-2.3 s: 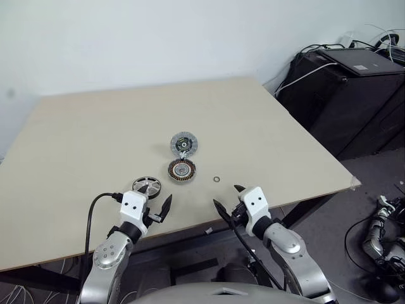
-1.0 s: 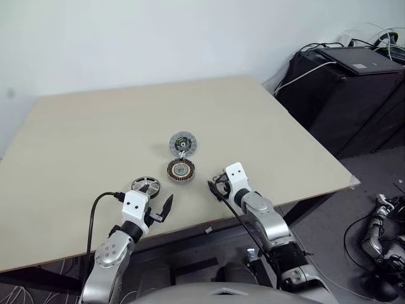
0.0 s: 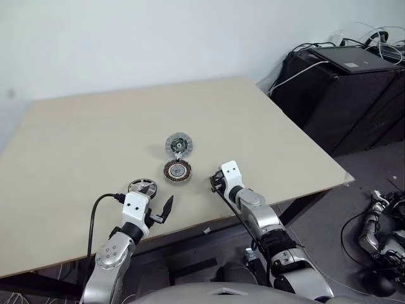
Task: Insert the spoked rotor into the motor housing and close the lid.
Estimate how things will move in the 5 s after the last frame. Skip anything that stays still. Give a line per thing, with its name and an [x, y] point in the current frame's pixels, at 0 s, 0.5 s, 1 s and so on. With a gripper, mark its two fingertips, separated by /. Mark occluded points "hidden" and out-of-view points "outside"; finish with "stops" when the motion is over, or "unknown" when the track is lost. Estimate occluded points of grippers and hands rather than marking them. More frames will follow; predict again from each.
left gripper: [149, 186]/[173, 195] [148, 187]/[173, 196] [146, 190]/[172, 197] [145, 191]/[170, 198] [142, 193]/[168, 199] [144, 191]/[170, 197] [145, 189]/[171, 196] [146, 190]/[171, 197] [147, 188]/[171, 195] stops
right gripper: [211, 181]/[214, 177] [200, 178]/[203, 174] [186, 174]/[189, 171] [175, 172]/[178, 168] stops

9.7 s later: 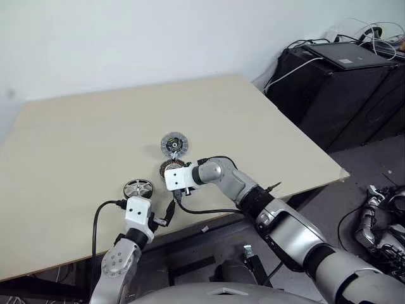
small metal washer: [173, 170] [174, 170] [177, 172] [178, 178] [180, 180] stops
motor housing with copper coils: [173, 172] [174, 171] [177, 173] [178, 178] [180, 181] stops
round grey motor lid: [174, 145] [178, 144] [184, 146] [186, 152] [187, 154] stops
left gripper: [149, 192]/[174, 199] [149, 193]/[175, 199] [150, 192]/[176, 198] [150, 192]/[176, 197] [151, 191]/[177, 197] [152, 191]/[178, 198] [152, 192]/[178, 198] [152, 192]/[178, 198] [153, 191]/[178, 198] [151, 193]/[177, 199] [115, 180]/[142, 178]
right gripper: [173, 174]/[174, 169] [178, 179]/[177, 165] [180, 187]/[179, 162] [180, 190]/[178, 166] [174, 186]/[172, 168] [168, 170]/[170, 165] [175, 176]/[178, 172] [181, 181]/[184, 178] [171, 166]/[173, 163] [182, 182]/[185, 179] [182, 169]/[185, 167]

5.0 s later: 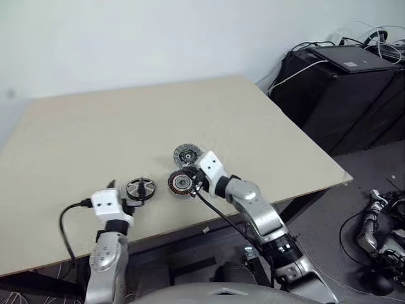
spoked rotor: [140, 189] [140, 188] [140, 188] [140, 190] [140, 189] [141, 189] [141, 188] [140, 186] [148, 184] [163, 182] [178, 180]
left gripper: [115, 180]/[142, 178] [124, 201]/[141, 187] [133, 191]/[138, 185] [127, 193]/[127, 189] [128, 193]/[127, 189] [131, 191]/[130, 184] [137, 191]/[140, 184] [137, 192]/[138, 187] [143, 190]/[145, 186] [158, 189]/[159, 184] [172, 187]/[174, 183]
right gripper: [182, 169]/[185, 167] [205, 177]/[207, 175] [207, 177]/[209, 174] [208, 176]/[210, 174] [209, 176]/[211, 174] [210, 175]/[212, 173] [211, 175]/[213, 173] [213, 175]/[215, 172] stops

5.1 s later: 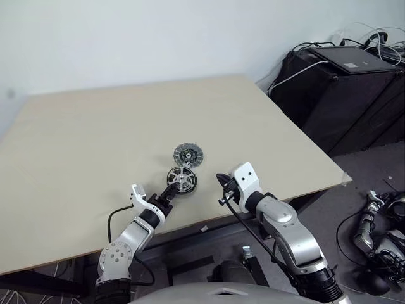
round grey motor lid: [188, 156] [190, 155] [192, 155] [193, 157] [194, 158] [197, 158] [196, 161] [190, 159] [189, 157] [188, 156] [185, 154]
left gripper: [175, 187]/[177, 182] [176, 186]/[178, 182] [177, 185]/[179, 180] [175, 182]/[176, 174] [173, 179]/[173, 169] [174, 177]/[175, 168] [170, 179]/[175, 170] [164, 180]/[173, 172] [166, 177]/[167, 169] [167, 176]/[168, 168] [170, 176]/[169, 168]

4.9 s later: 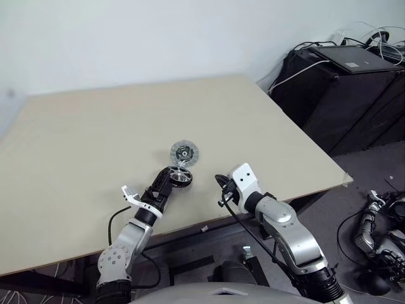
spoked rotor: [178, 177] [176, 177] [177, 176] [178, 176] [178, 176] [176, 175] [173, 173] [173, 173] [173, 172] stops
motor housing with copper coils: [178, 180] [176, 179] [177, 178] [178, 178] [178, 178] [177, 177] [173, 176] [173, 175] stops
left gripper: [170, 177]/[170, 168] [167, 175]/[167, 166] [168, 174]/[170, 165] [169, 175]/[171, 166] [170, 175]/[172, 166] [167, 175]/[173, 167] [161, 175]/[175, 168] [160, 176]/[178, 170] [166, 175]/[173, 167] [166, 175]/[173, 167] [158, 174]/[176, 167]
right gripper: [215, 177]/[217, 174] [215, 177]/[217, 174] [210, 177]/[212, 175] [199, 178]/[202, 175] [190, 179]/[193, 176] [189, 180]/[192, 176] [188, 180]/[191, 177] [186, 176]/[189, 173] [181, 174]/[184, 170] stops

